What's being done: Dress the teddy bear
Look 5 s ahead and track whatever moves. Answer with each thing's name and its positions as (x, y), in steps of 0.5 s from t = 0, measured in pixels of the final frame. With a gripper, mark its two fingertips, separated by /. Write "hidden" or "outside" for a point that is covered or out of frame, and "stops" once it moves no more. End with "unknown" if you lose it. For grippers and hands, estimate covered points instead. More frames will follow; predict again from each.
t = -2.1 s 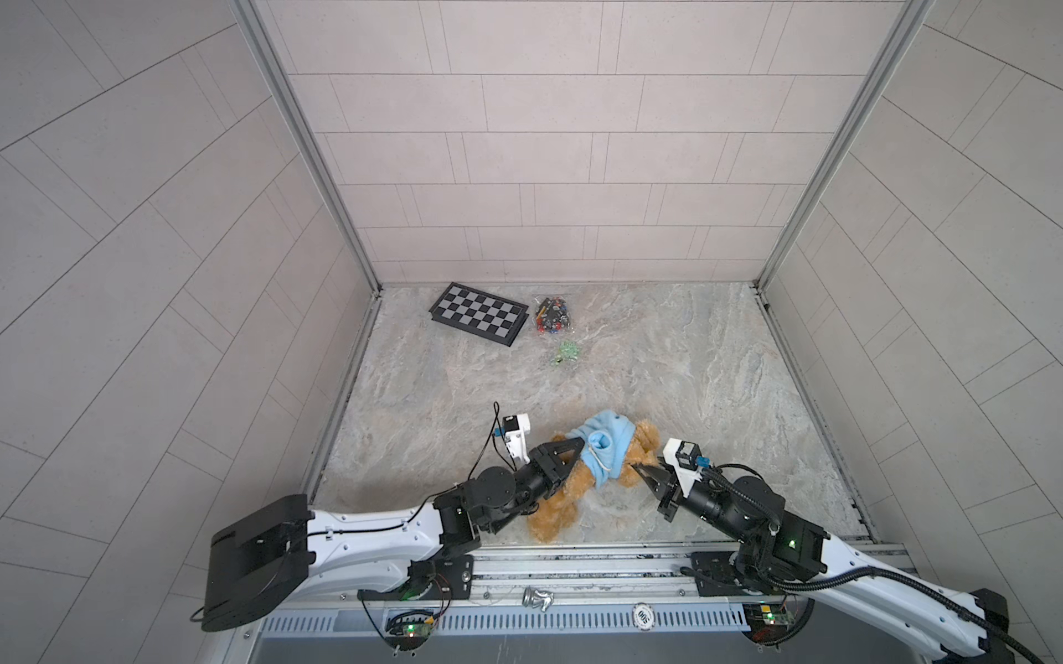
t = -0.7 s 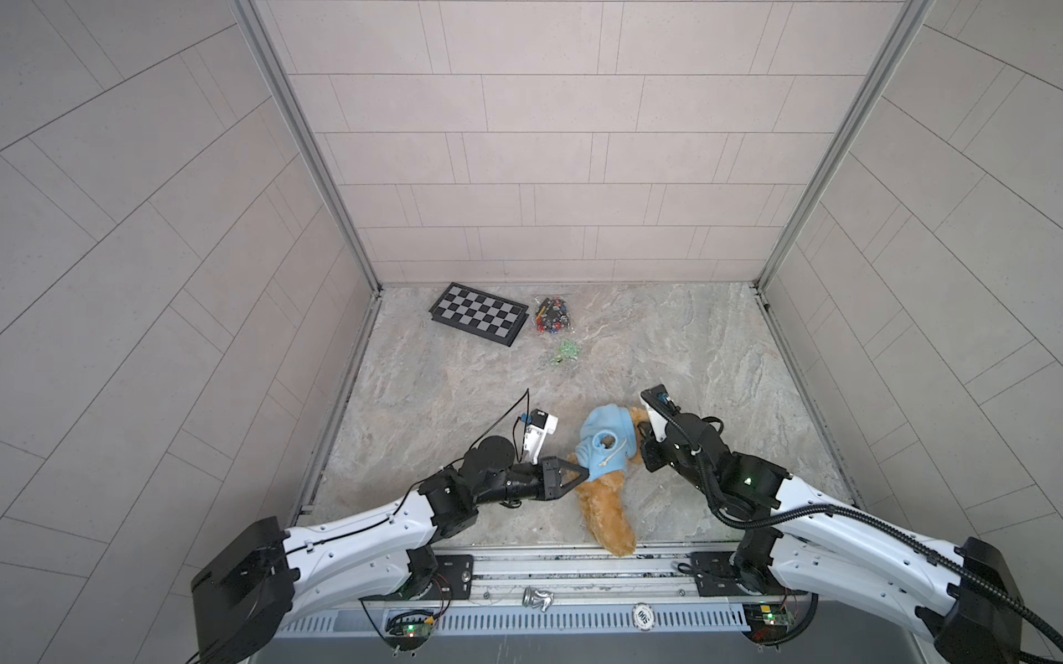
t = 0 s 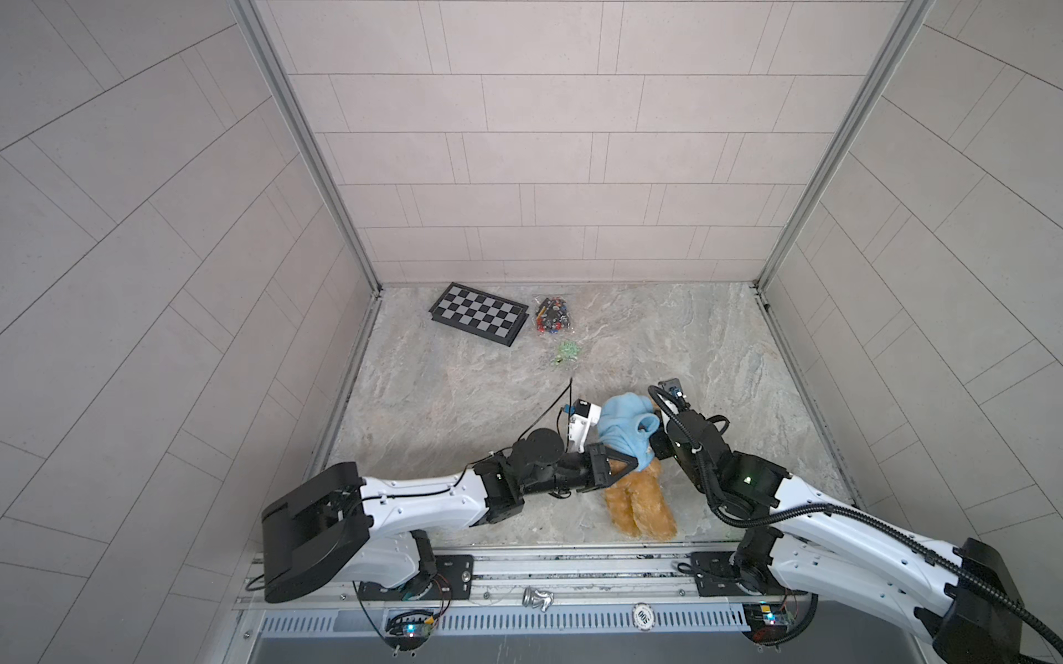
brown teddy bear: (640, 470) (616, 452) (606, 449) (599, 450) (604, 464) (613, 474) (592, 456) (594, 454) (598, 450) (606, 443) (615, 437)
light blue hoodie: (628, 430) (616, 423) (619, 425) (619, 429) (611, 442) (616, 448) (602, 435) (605, 435) (610, 432) (620, 423) (631, 420)
left gripper: (636, 458)/(636, 465) (585, 438)/(585, 445) (590, 421)/(590, 427) (589, 414)/(589, 420) (575, 448)/(575, 454) (597, 466)/(597, 472) (570, 428)/(570, 435) (578, 443)/(579, 449) (591, 447)/(592, 453) (611, 435)/(612, 441) (627, 429)/(627, 436)
right gripper: (651, 435)/(656, 425) (653, 428)/(656, 418) (650, 438)/(654, 430) (648, 447)/(653, 442) (649, 453)/(654, 448) (651, 452)/(656, 447) (633, 448)/(640, 443) stops

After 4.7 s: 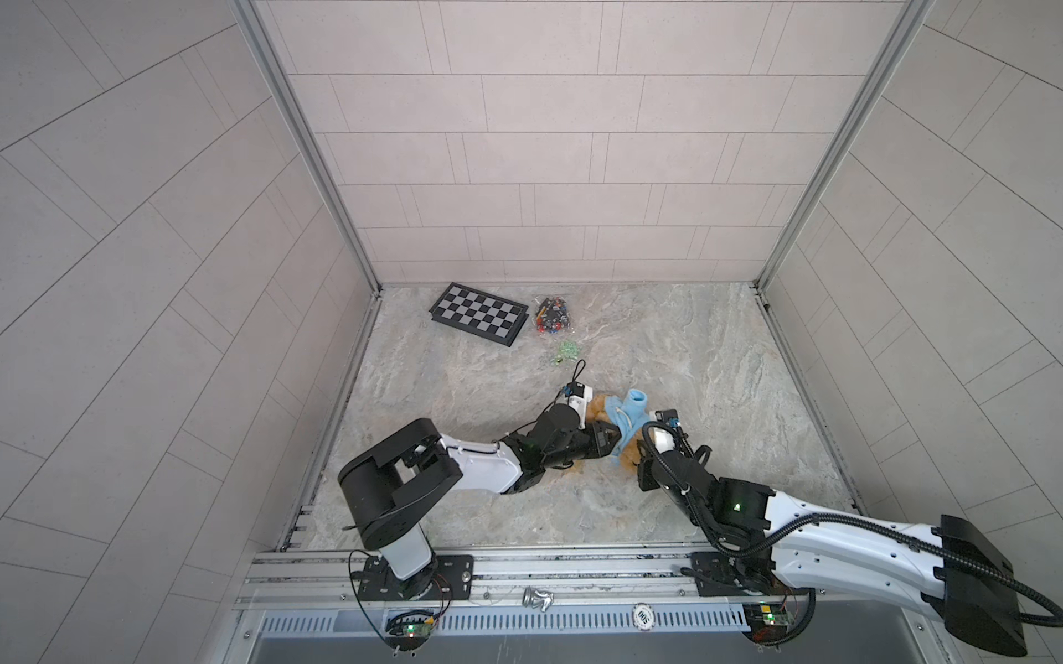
brown teddy bear: (610, 440) (618, 435) (611, 435) (606, 435) (601, 436) (590, 446) (581, 455) (579, 457) (576, 458) (568, 453) (561, 442)
light blue hoodie: (625, 420) (635, 420) (623, 423) (620, 425) (616, 426) (598, 434) (581, 442) (578, 444) (573, 444) (568, 437) (556, 430)
left gripper: (620, 430)/(620, 437) (631, 428)/(631, 435) (621, 432)/(621, 438) (621, 423)/(621, 430) (608, 419)/(608, 426) (579, 423)/(579, 430) (553, 429)/(553, 436) (551, 433)/(551, 440) (549, 434)/(549, 441) (550, 432)/(551, 438) (538, 413)/(540, 422)
right gripper: (638, 445)/(643, 440) (640, 445)/(644, 440) (633, 445)/(638, 440) (633, 445)/(638, 440) (632, 444)/(636, 440) (629, 448)/(633, 444) (626, 453)/(630, 448) (626, 454)/(630, 449) (623, 453)/(627, 448) (610, 442)/(613, 437) (595, 427)/(600, 420)

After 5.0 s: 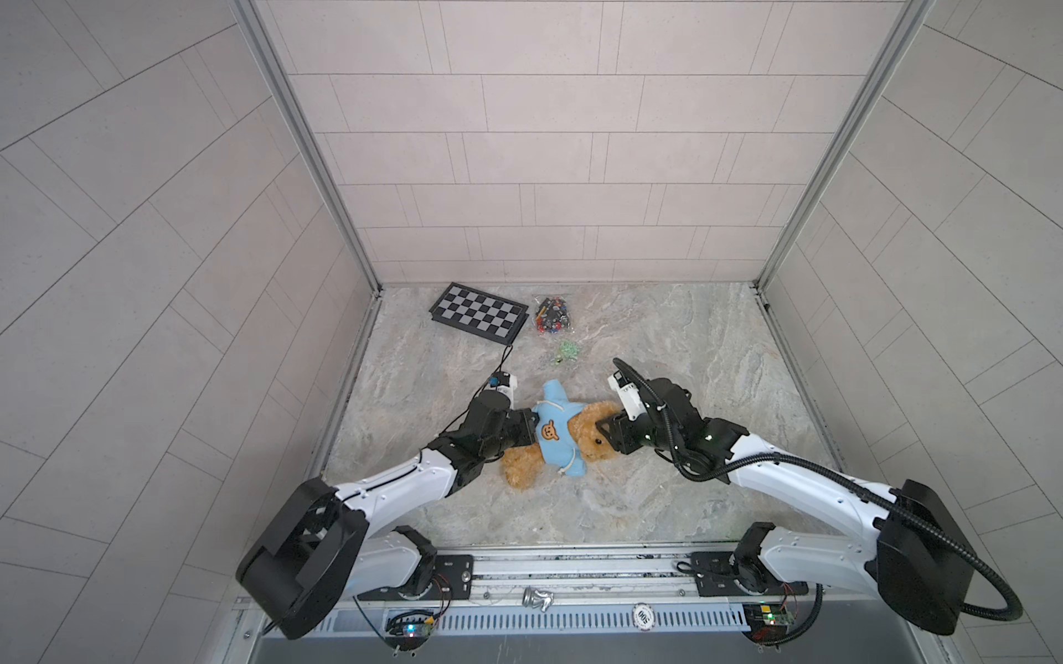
brown teddy bear: (561, 442) (556, 423) (560, 423) (560, 419) (560, 414) (561, 410) (568, 407) (575, 405) (573, 407) (574, 416) (576, 425)
light blue hoodie: (556, 430) (553, 422) (558, 422) (558, 422) (560, 419) (561, 415) (568, 410) (571, 407) (570, 421) (566, 431) (574, 438)
left gripper: (538, 413)/(540, 422) (541, 400)/(543, 410) (548, 398)/(550, 408) (545, 407)/(545, 414) (542, 428)/(542, 435) (546, 428)/(546, 435) (556, 420)/(558, 427) (560, 418)/(560, 425) (541, 425)/(541, 431) (534, 437)/(534, 443) (552, 449)/(552, 455)
right gripper: (595, 427)/(600, 420) (613, 460)/(616, 453) (593, 440)/(596, 433) (595, 430)/(599, 424) (597, 426)/(599, 421) (596, 423)/(598, 418) (605, 422)/(606, 417) (610, 420)/(611, 415) (620, 417)/(622, 412) (630, 430)/(631, 425) (630, 426)/(631, 421)

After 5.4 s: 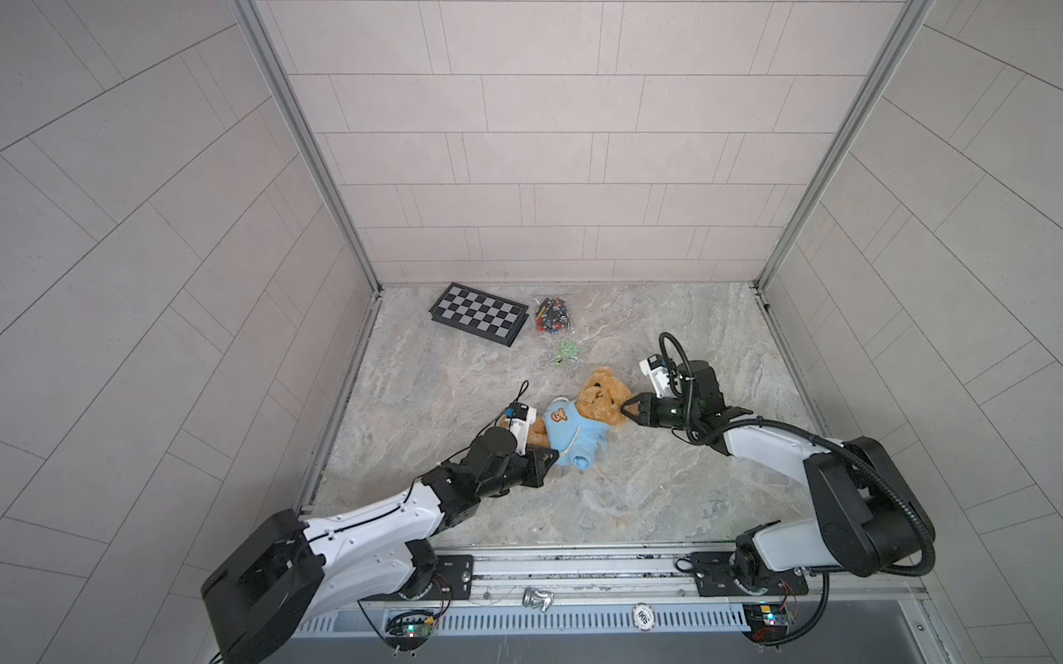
brown teddy bear: (575, 422) (575, 421) (579, 422) (582, 425) (584, 429) (585, 437) (589, 443) (588, 445) (591, 462) (583, 452) (582, 447)
light blue hoodie: (573, 433) (573, 433) (576, 435) (581, 437) (586, 440) (590, 446) (590, 450) (595, 454) (602, 472) (595, 458) (590, 449)
left gripper: (558, 452)/(558, 458) (562, 450)/(562, 456) (569, 450)/(569, 456) (574, 454)/(575, 461) (579, 459)/(581, 466) (584, 461)/(586, 468) (575, 457)/(576, 464) (587, 435)/(587, 443) (598, 468)/(600, 474) (567, 443)/(567, 450) (552, 435)/(552, 441)
right gripper: (620, 410)/(623, 405) (608, 434)/(611, 429) (592, 473)/(597, 466) (594, 472)/(599, 466) (599, 466)/(604, 459) (610, 454)/(614, 449) (613, 455)/(617, 450) (613, 464)/(616, 459) (619, 466)/(622, 461) (611, 442)/(616, 437) (605, 434)/(610, 428)

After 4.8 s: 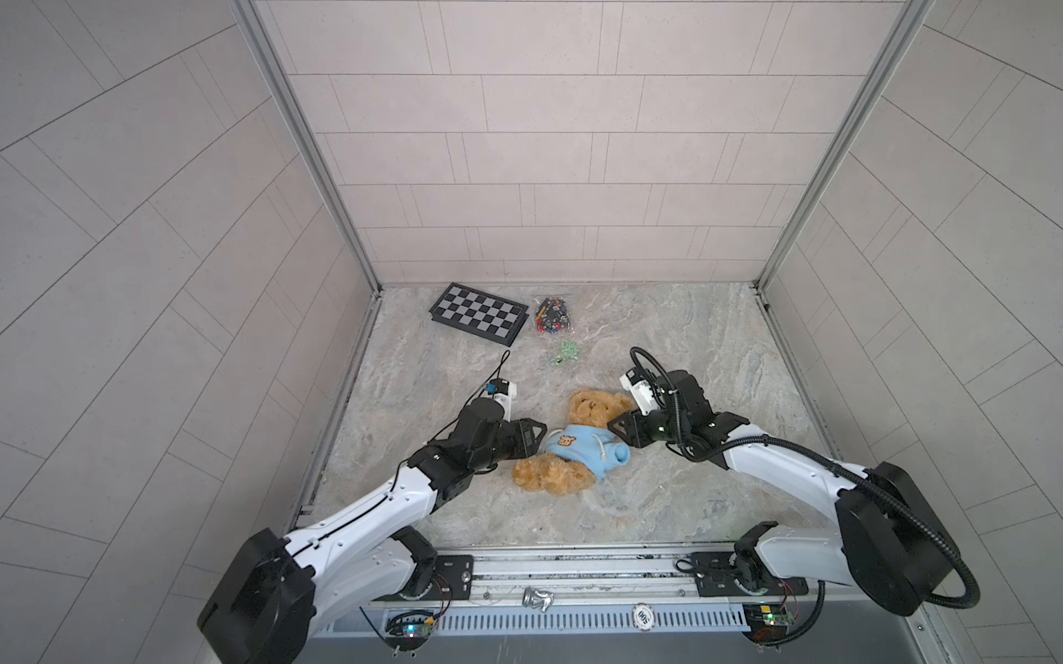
brown teddy bear: (578, 445) (587, 449) (597, 453) (605, 445) (606, 441) (607, 440) (611, 441) (616, 443) (622, 445) stops
light blue hoodie: (590, 448) (591, 451) (593, 453) (595, 448) (596, 444) (598, 443) (602, 443) stops
left gripper: (546, 425)/(546, 432) (559, 446)/(559, 453) (571, 467)/(571, 474) (557, 465)/(557, 474) (564, 450)/(564, 458) (573, 446)/(574, 453) (582, 447)/(584, 454) (592, 447)/(593, 454) (601, 447)/(603, 455) (609, 447)/(610, 455) (611, 449)/(613, 457)
right gripper: (606, 427)/(611, 422) (603, 441)/(608, 436) (600, 456)/(605, 450) (609, 448)/(612, 442) (611, 444)/(615, 438) (612, 443)/(617, 437) (616, 445)/(621, 438) (621, 447)/(626, 440) (625, 449)/(630, 443) (627, 452)/(632, 445) (623, 458)/(628, 450)

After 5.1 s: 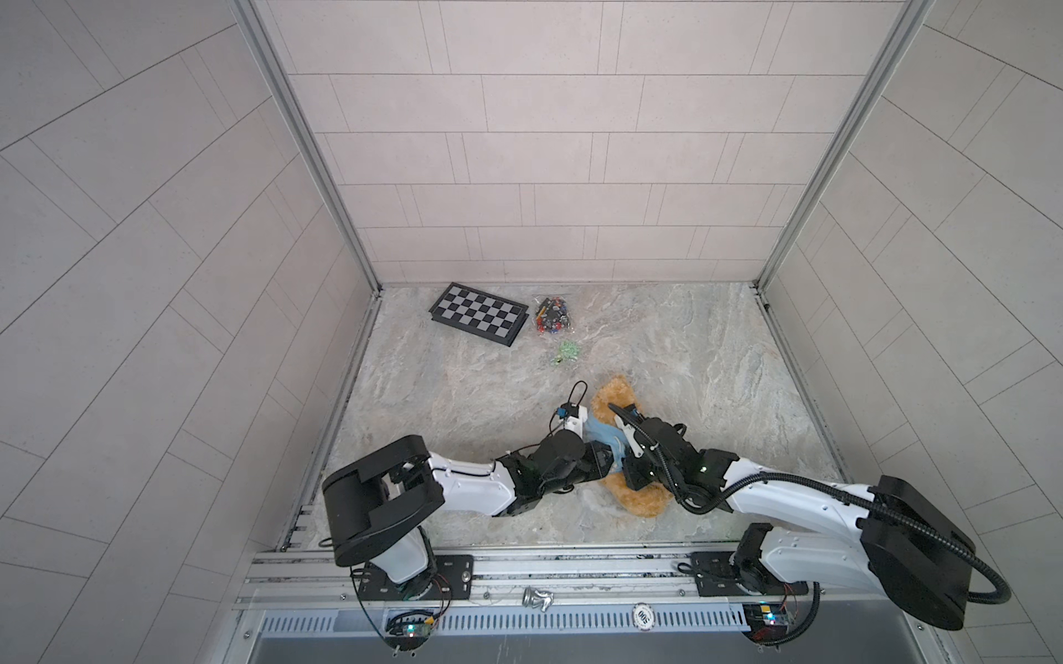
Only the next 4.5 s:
brown teddy bear: (625, 448) (615, 450) (606, 452) (599, 452) (587, 449) (583, 449) (581, 450) (579, 452) stops
light blue hoodie: (608, 443) (603, 448) (598, 452) (590, 454) (583, 454) (579, 453) (577, 453) (574, 454) (572, 459) (569, 463)
left gripper: (611, 450)/(613, 458) (599, 458)/(601, 467) (588, 466)/(589, 475) (581, 469)/(583, 477) (573, 472)/(575, 481) (572, 472)/(574, 480) (574, 471)/(574, 478) (573, 471)/(574, 477) (567, 475)/(568, 483) (561, 480)/(562, 488)
right gripper: (623, 460)/(628, 452) (612, 469)/(617, 463) (600, 479)/(605, 474) (596, 476)/(601, 470) (595, 475)/(600, 469) (591, 473)/(596, 468) (585, 470)/(590, 465) stops

